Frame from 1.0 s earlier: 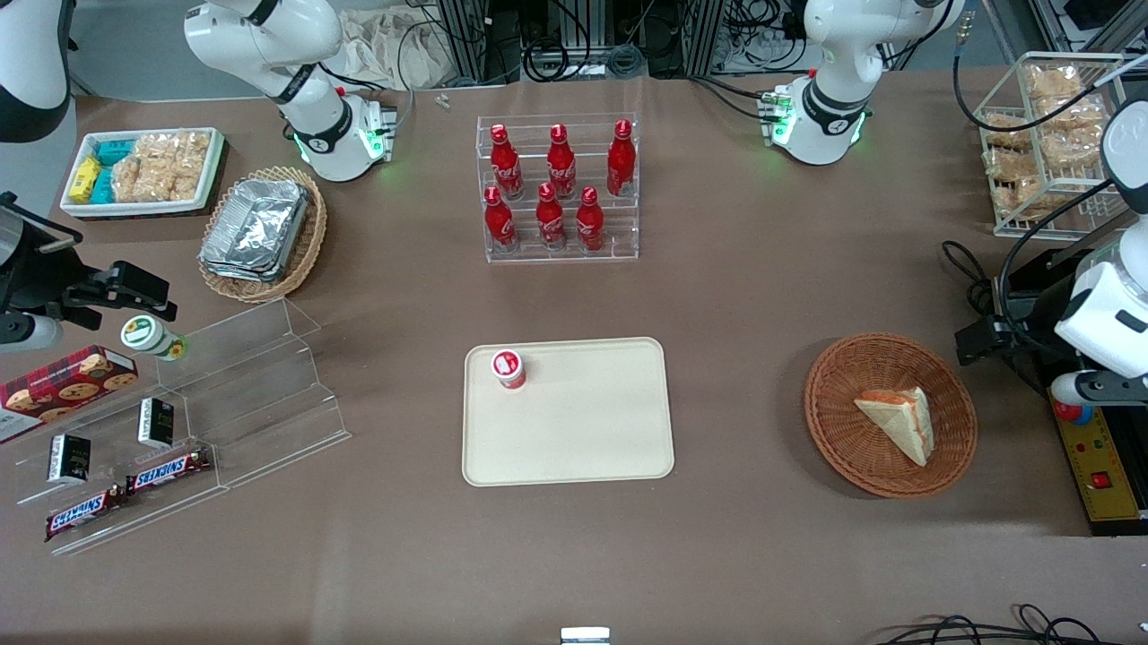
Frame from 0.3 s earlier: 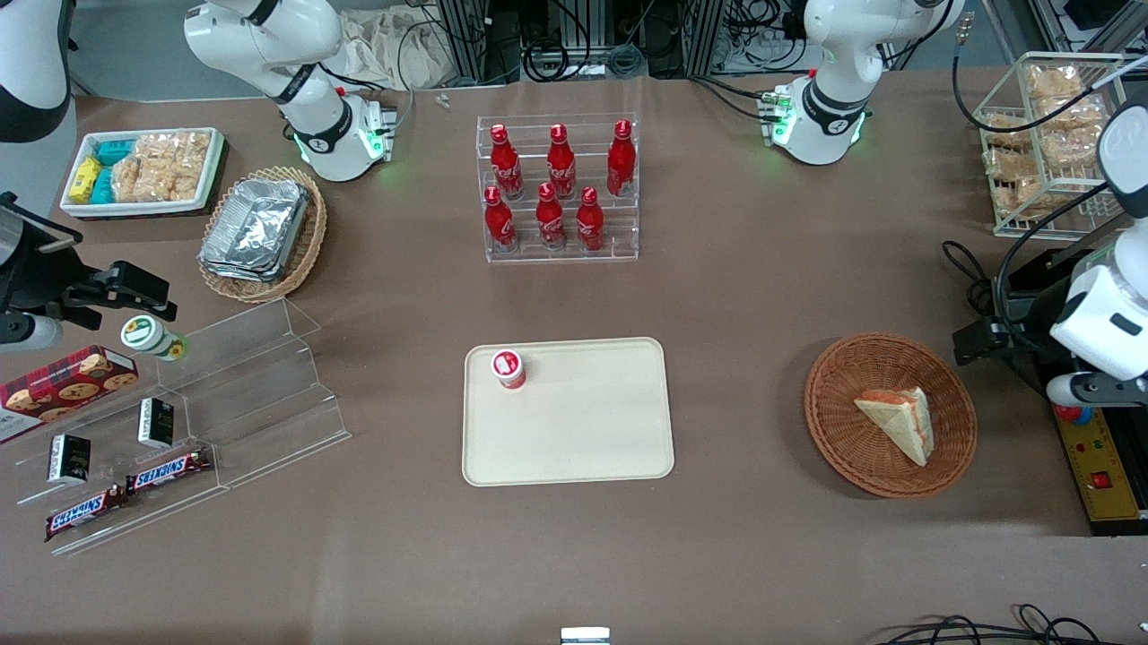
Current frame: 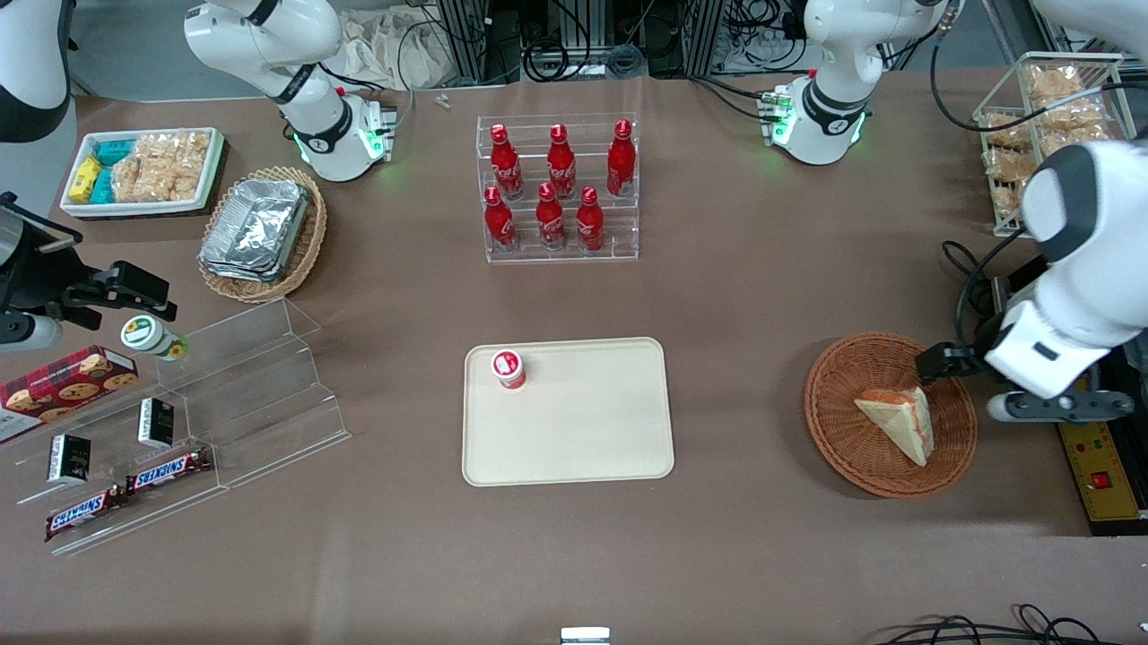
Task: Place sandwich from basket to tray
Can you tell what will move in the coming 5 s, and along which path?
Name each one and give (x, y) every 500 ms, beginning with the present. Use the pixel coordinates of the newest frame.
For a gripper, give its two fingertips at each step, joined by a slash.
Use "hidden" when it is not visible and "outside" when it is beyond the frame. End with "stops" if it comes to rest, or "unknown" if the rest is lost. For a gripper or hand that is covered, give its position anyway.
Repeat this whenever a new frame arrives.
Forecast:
triangular sandwich: (902, 421) (902, 421) (902, 421) (902, 421) (903, 416) (890, 371) (809, 348) (719, 368) (639, 403) (630, 407) (630, 407)
gripper: (922, 382)/(987, 380) (921, 390)/(975, 378) (894, 418)/(934, 391) (890, 420)/(923, 396) (903, 410)/(915, 401) (915, 354)/(927, 347) (818, 334)/(828, 332) (684, 341)/(693, 341) (628, 379)/(636, 381) (625, 387)/(645, 390) (634, 389)/(687, 392)

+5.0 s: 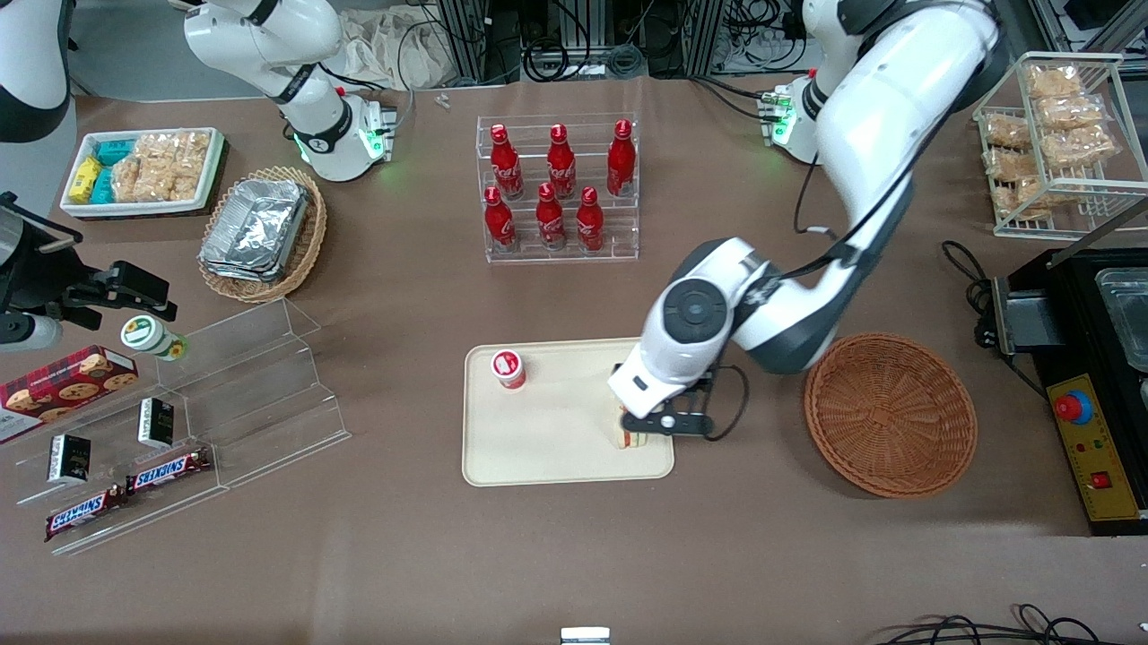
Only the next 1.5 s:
gripper: (630, 390)/(682, 393) (777, 358)/(844, 366) (903, 330)/(977, 334) (948, 334)/(1021, 334)

